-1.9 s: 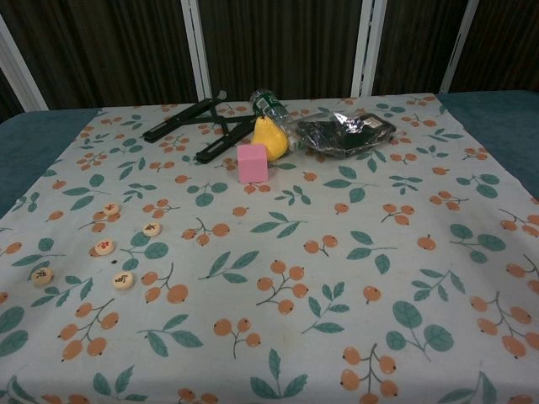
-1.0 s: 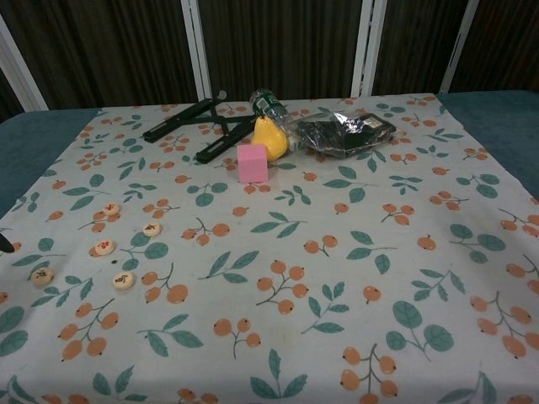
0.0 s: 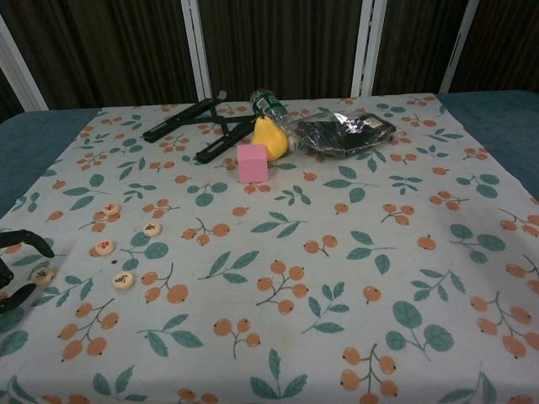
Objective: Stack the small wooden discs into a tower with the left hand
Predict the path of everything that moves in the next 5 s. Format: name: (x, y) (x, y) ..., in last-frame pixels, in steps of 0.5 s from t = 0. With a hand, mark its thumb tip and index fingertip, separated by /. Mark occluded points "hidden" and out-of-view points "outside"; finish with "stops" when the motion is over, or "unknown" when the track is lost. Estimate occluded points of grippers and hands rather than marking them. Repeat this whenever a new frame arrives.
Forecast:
wooden disc with black character: (42, 276) (42, 276) (41, 277) (39, 276) (75, 248) (97, 240) (100, 243) stops
left five-fingered robot hand: (35, 284)/(53, 256) (41, 288)/(56, 265) (43, 287)/(55, 270) (43, 285)/(51, 269) (78, 256)/(86, 241) (100, 248)/(107, 234) (103, 249)/(110, 235) (103, 253)/(113, 234) (108, 283)/(125, 254) (117, 294)/(134, 264) (121, 292)/(134, 269)

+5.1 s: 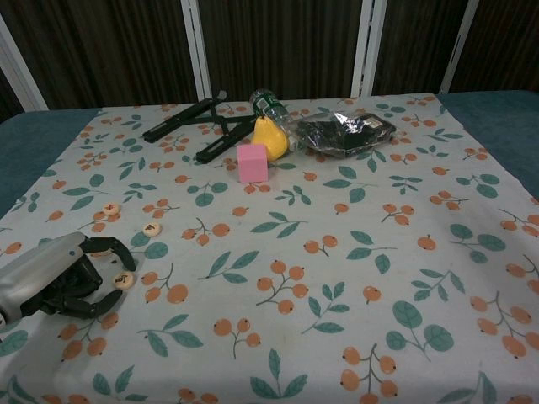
wooden disc with black character: (123, 280) (122, 279) (118, 266) (109, 230) (101, 234) (99, 238) (99, 239) (99, 239) (99, 239) (99, 239) hidden
left five-fingered robot hand: (121, 291)/(133, 270) (123, 289)/(132, 272) (120, 275)/(128, 259) (111, 239)/(118, 223) (103, 241)/(109, 227) (99, 245)/(107, 229) (107, 241)/(117, 220) (134, 229)/(143, 207) (149, 230)/(155, 210) (150, 237)/(158, 219) (152, 238)/(158, 224)

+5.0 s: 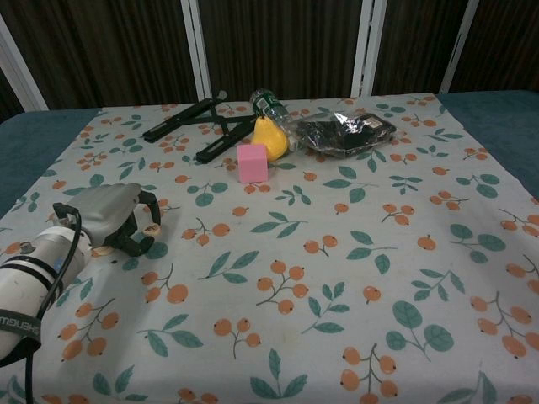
wooden disc with black character: (152, 230) (152, 222) (100, 206) (95, 224) (98, 231) stops
left five-fingered robot hand: (152, 238)/(158, 224) (153, 230)/(159, 215) (100, 215)/(109, 199) (95, 232)/(103, 217) (98, 240)/(106, 224) (99, 238)/(107, 222) (102, 220)/(112, 200) (105, 203)/(111, 188) (113, 207)/(118, 191) (117, 215)/(120, 201) (115, 216)/(118, 204)

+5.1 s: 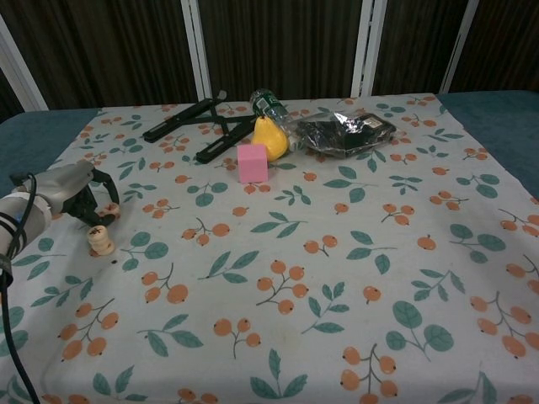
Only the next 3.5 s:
wooden disc with red character: (111, 210) (109, 210) (110, 200) (106, 220) (98, 226) stops
left five-fingered robot hand: (115, 216)/(117, 204) (114, 216)/(115, 205) (113, 206)/(116, 193) (108, 227)/(114, 214) (100, 233)/(107, 220) (95, 232)/(103, 218) (94, 226)/(105, 210) outside

